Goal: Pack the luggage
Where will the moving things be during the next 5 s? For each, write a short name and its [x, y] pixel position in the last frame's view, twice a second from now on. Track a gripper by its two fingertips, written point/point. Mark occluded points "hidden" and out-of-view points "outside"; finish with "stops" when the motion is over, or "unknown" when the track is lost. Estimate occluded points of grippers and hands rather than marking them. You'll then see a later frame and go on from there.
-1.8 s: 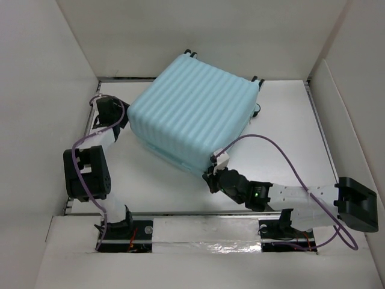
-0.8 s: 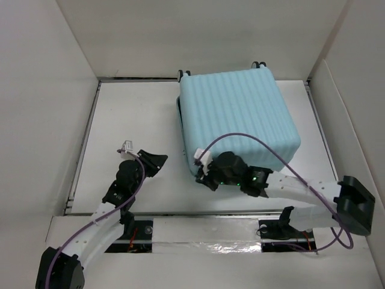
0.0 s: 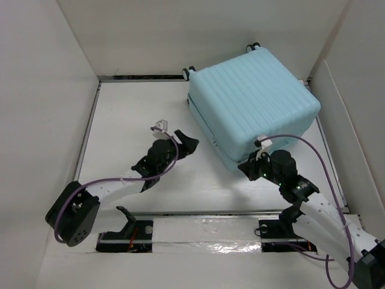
light blue ribbed suitcase: [251, 107] [252, 115] [252, 116] [250, 117] [219, 116] [195, 115] [191, 114] stops
robot's left gripper: [186, 144]/[195, 140] [178, 86]/[188, 75] [187, 88]/[196, 76] [189, 84]/[195, 73] [139, 110]/[143, 99] [129, 123]/[133, 111] [124, 128]/[128, 115] [121, 105]/[121, 105] [185, 156]/[185, 156] [198, 165]/[200, 166] [198, 166]/[200, 166]
robot's right gripper: [237, 166]/[237, 166] [244, 176]/[244, 176] [244, 176]/[244, 176] [244, 176]/[244, 176] [233, 177]/[233, 177] [244, 158]/[244, 158] [233, 165]/[233, 165] [234, 165]/[234, 165] [235, 165]/[235, 165] [230, 168]/[237, 165] [231, 164]/[235, 161]

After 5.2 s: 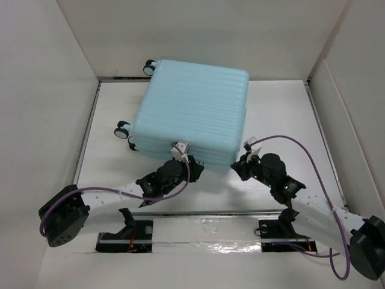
light blue ribbed suitcase: [191, 114] [192, 112] [191, 109] [188, 110] [187, 110] [187, 110] [189, 111] [238, 120] [238, 125] [252, 113] [253, 113]
robot's left gripper: [200, 165]/[201, 166] [211, 159]/[213, 160] [206, 159]/[209, 160] [121, 107]/[136, 95] [111, 122]/[123, 108] [119, 114]/[127, 102] [124, 114]/[129, 105] [179, 137]/[185, 132] [182, 149]/[189, 145] [222, 149]/[232, 148] [157, 105]/[172, 101]
robot's right gripper: [231, 163]/[231, 163] [229, 171]/[229, 171] [212, 167]/[212, 167] [202, 170]/[202, 170] [201, 171]/[201, 171] [200, 172]/[200, 172] [209, 167]/[209, 167] [199, 170]/[199, 170] [193, 180]/[193, 180] [232, 170]/[232, 170] [235, 171]/[235, 171]

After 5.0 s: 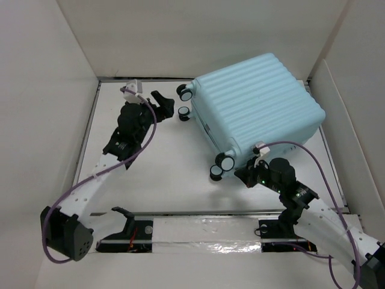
light blue ribbed suitcase: [253, 113] [253, 113] [252, 113] [251, 113] [241, 106] [221, 100] [214, 99] [209, 98] [219, 102] stops
robot's left gripper: [157, 105]/[172, 101] [168, 91]/[186, 100] [177, 85]/[192, 96] [185, 83]/[192, 90] [179, 88]/[186, 93] [168, 121]/[177, 122] [164, 120]/[173, 118] [158, 122]/[166, 118] [207, 143]/[213, 142] [202, 143]/[207, 142] [203, 138]/[207, 136]
robot's right gripper: [235, 171]/[235, 171] [233, 172]/[233, 172] [230, 171]/[230, 171] [229, 170]/[229, 170] [233, 166]/[233, 166] [251, 146]/[251, 146] [244, 149]/[244, 149] [239, 150]/[239, 150] [210, 152]/[210, 152] [195, 158]/[195, 158] [184, 158]/[184, 158]

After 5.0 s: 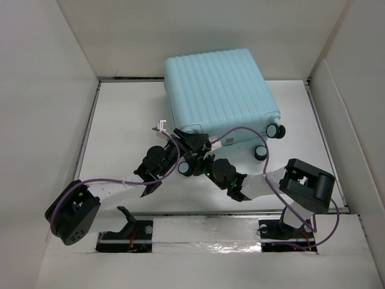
light blue ribbed suitcase: [220, 103] [214, 103] [215, 110] stops
robot's left gripper: [203, 138]/[207, 136] [200, 135]/[202, 132] [205, 154]/[208, 151] [206, 156]/[209, 153] [204, 156]/[207, 153] [203, 154]/[205, 151] [200, 155]/[202, 153] [194, 156]/[197, 154] [193, 154]/[196, 151] [166, 146]/[167, 146] [173, 161]/[180, 161]
robot's right gripper: [184, 158]/[184, 158] [169, 158]/[172, 157] [181, 186]/[194, 174] [199, 172]/[215, 160] [192, 159]/[208, 145] [189, 156]/[203, 143] [187, 158]/[203, 144] [184, 159]/[198, 145] [183, 154]/[195, 146] [184, 154]/[196, 146] [186, 155]/[197, 146]

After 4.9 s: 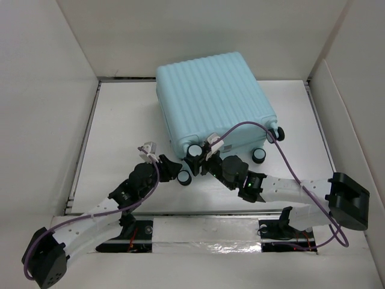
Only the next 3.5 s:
light blue ribbed suitcase: [215, 109] [215, 108] [215, 108] [215, 108] [216, 109] [216, 111] [215, 112] [212, 116]
robot's left gripper: [174, 164]/[179, 163] [177, 158]/[183, 158] [178, 158]/[182, 158] [182, 160]/[183, 160] [180, 159]/[180, 159] [173, 150]/[173, 150] [142, 139]/[155, 131] [135, 132]/[150, 128]
robot's right gripper: [186, 155]/[197, 147] [186, 155]/[197, 146] [186, 155]/[197, 146] [187, 155]/[198, 146] [187, 155]/[198, 146] [194, 163]/[204, 153] [180, 165]/[190, 154] [184, 164]/[201, 144]

